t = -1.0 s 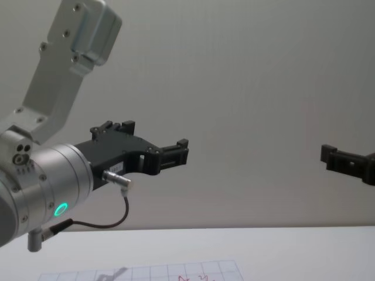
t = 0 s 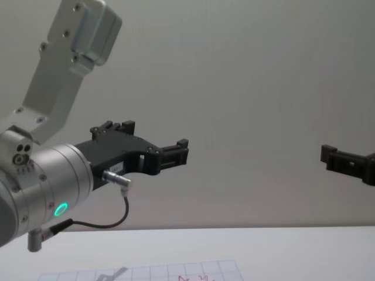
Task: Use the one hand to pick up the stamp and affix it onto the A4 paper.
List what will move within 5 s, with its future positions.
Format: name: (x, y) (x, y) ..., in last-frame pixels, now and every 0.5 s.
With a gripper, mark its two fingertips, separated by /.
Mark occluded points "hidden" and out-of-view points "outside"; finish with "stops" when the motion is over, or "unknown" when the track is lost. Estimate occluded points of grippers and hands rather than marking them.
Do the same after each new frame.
brown wooden stamp: hidden hidden hidden hidden hidden hidden hidden hidden hidden (349, 251) (278, 227)
right gripper: (326, 153)/(374, 135) (326, 153)/(374, 135) (356, 179)/(374, 164) outside outside outside outside outside outside (335, 243)/(352, 237) (264, 219)/(281, 214)

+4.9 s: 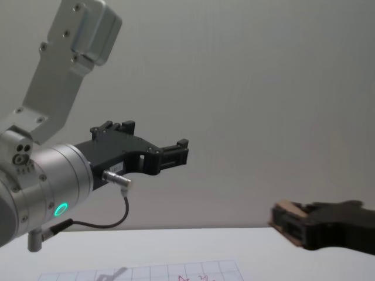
brown wooden stamp: (289, 222) (231, 246) (218, 280) hidden hidden (237, 240) (304, 218) (371, 196) hidden hidden hidden
right gripper: (276, 214)/(292, 209) (217, 239)/(234, 232) (204, 280)/(222, 280) outside outside (225, 235)/(242, 228) (296, 215)/(308, 208) (367, 194)/(374, 188) outside outside outside

